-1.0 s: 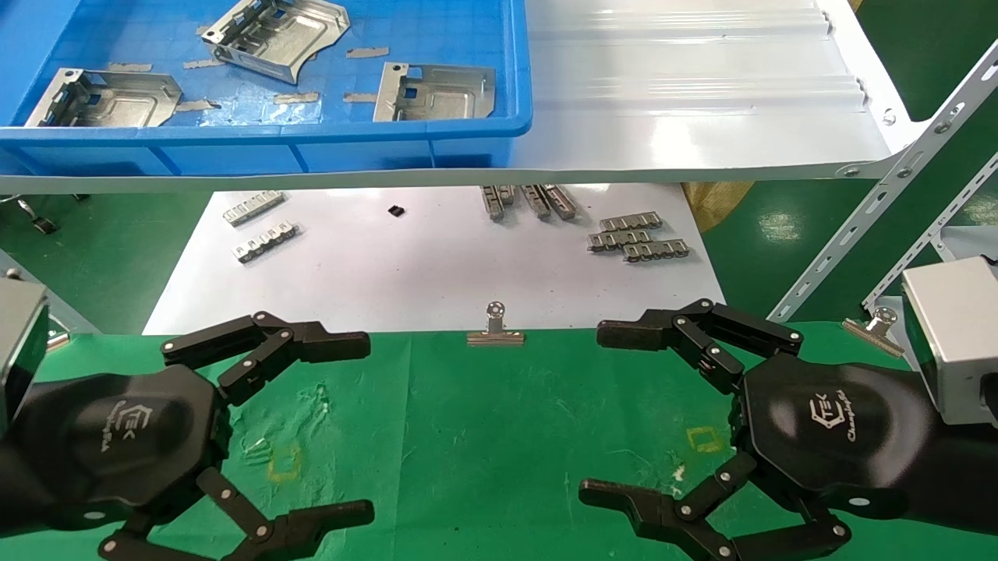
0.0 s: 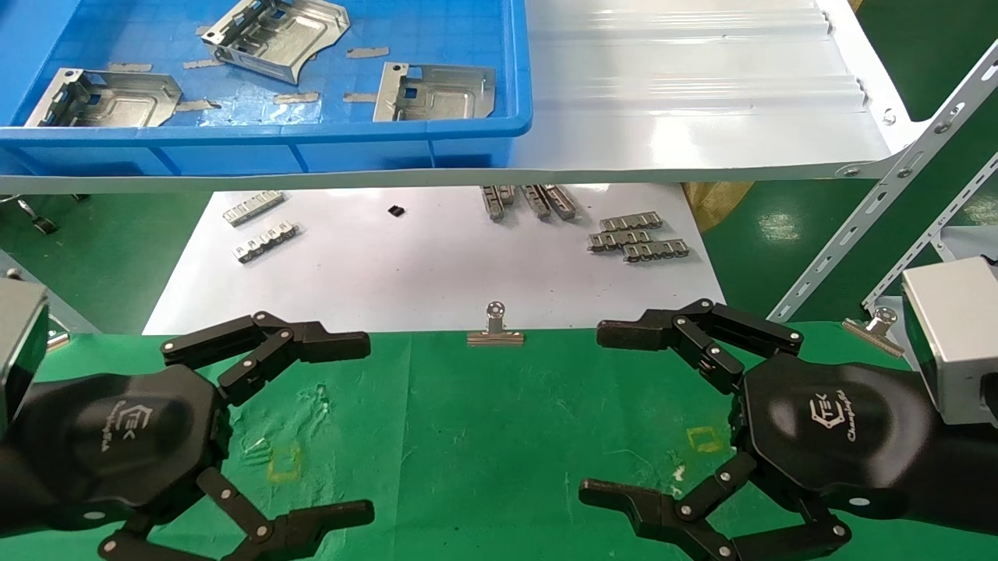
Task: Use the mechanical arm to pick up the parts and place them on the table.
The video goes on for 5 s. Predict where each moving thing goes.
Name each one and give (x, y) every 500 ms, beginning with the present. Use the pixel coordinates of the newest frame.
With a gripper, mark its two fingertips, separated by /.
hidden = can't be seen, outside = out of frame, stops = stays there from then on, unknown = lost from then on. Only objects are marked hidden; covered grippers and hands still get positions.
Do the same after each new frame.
silver stamped metal bracket: (276, 34) (276, 34) (276, 34) (276, 34) (276, 34) (276, 34) (276, 34) (268, 28) (269, 9) (339, 118) (357, 328)
robot's left gripper: (369, 490)/(365, 352) (369, 490)/(365, 352) (369, 490)/(365, 352) (368, 471)/(362, 336) (363, 80)/(318, 14) outside (270, 11)/outside outside outside outside (379, 230)/(378, 216)
robot's right gripper: (591, 495)/(597, 335) (587, 489)/(593, 339) (573, 461)/(579, 356) (563, 424)/(566, 385) (563, 409)/(563, 399) (563, 408)/(563, 400) (563, 411)/(564, 397) (565, 436)/(569, 375) (578, 473)/(584, 349) (590, 493)/(595, 337) (591, 495)/(597, 335)

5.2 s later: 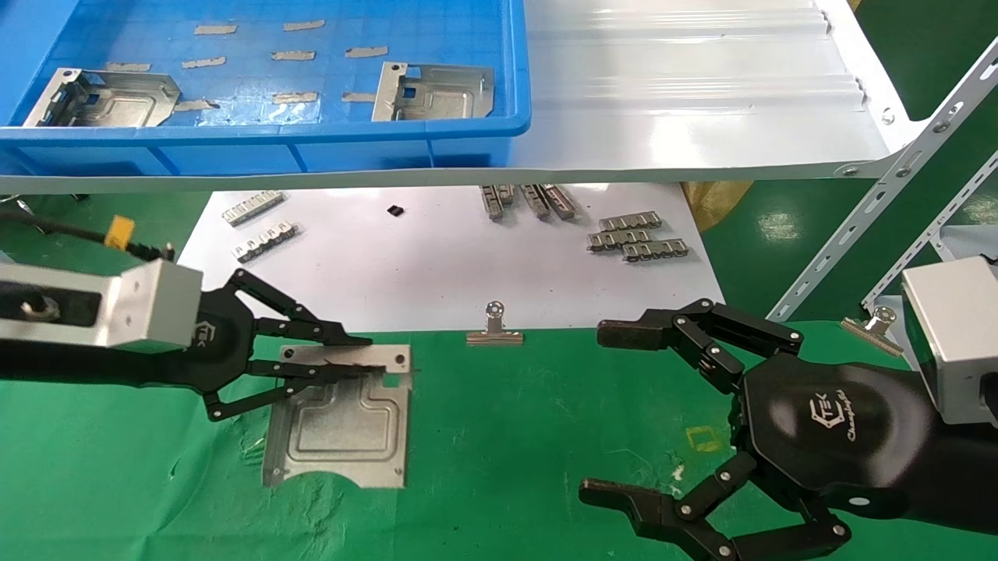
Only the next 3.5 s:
silver stamped metal bracket: (340, 416) (313, 432) (292, 444) stops
robot's left gripper: (359, 307)/(359, 294) (315, 380)/(316, 370) (307, 397)/(308, 384) (316, 383)/(314, 352) (325, 392)/(319, 334) (348, 387)/(336, 312) (363, 388)/(347, 303) (369, 423)/(356, 316)

